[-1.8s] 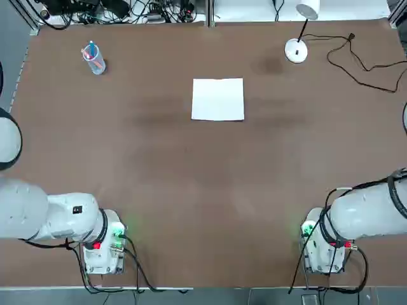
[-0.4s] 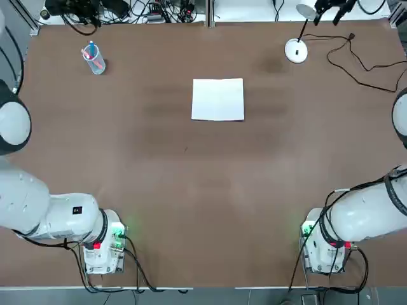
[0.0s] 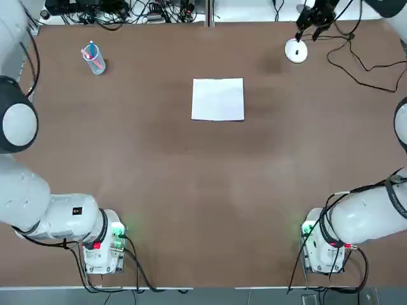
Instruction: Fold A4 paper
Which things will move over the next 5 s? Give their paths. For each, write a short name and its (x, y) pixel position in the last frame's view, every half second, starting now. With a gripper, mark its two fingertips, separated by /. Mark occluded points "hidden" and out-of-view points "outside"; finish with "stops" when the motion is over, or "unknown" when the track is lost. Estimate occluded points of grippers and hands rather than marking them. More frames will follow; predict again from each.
left gripper: (109, 15)/(125, 17) (151, 27)/(163, 29) (179, 59)/(185, 62) (187, 77)/(191, 78) (191, 82)/(194, 83) (193, 85)/(195, 85) (195, 87)/(197, 87) stops
right gripper: (298, 41)/(314, 41) (276, 64)/(288, 65) (266, 85)/(274, 86) (262, 97)/(266, 98) (254, 102)/(256, 104) (246, 103)/(247, 105) (242, 102)/(243, 104) (240, 101)/(242, 103) (239, 99)/(240, 101) (236, 97)/(238, 99) (233, 95)/(235, 97)

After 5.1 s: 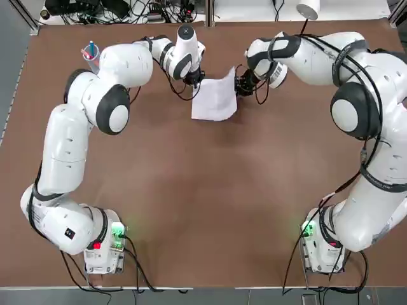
white A4 paper sheet: (215, 97) (211, 97) (208, 97) (206, 96) (206, 95) (206, 94) (205, 94) (205, 97) stops
left gripper: (195, 88)/(197, 88) (195, 88)/(197, 88) (195, 88)/(197, 88) (195, 88)/(197, 88) (195, 88)/(197, 88) (195, 88)/(197, 88) (194, 87)/(196, 87) (183, 81)/(185, 81) (174, 71)/(177, 71) (165, 60)/(177, 56) (159, 50)/(175, 42)
right gripper: (233, 95)/(234, 97) (228, 93)/(229, 95) (222, 91)/(224, 93) (219, 96)/(220, 98) (216, 103)/(217, 105) (215, 110)/(216, 112) (214, 113)/(215, 115) (213, 115)/(214, 117) (212, 112)/(213, 114) (212, 107)/(213, 109) (212, 100)/(213, 102)

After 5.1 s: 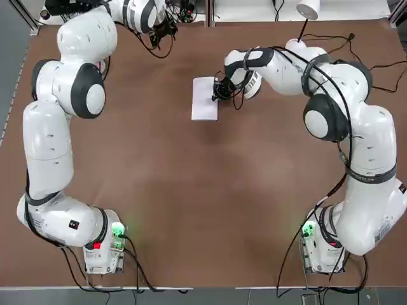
left gripper: (158, 48)/(174, 39) (151, 43)/(167, 32) (129, 33)/(146, 24) (104, 29)/(121, 25) (95, 21)/(113, 19) outside outside outside outside outside outside
right gripper: (212, 98)/(213, 100) (212, 93)/(214, 95) (213, 90)/(214, 92) (213, 85)/(214, 87) (213, 78)/(214, 80) (211, 68)/(214, 71) (228, 65)/(237, 69) (270, 62)/(285, 60) (310, 41)/(329, 37) (347, 12)/(372, 9) (362, 5)/(389, 4)

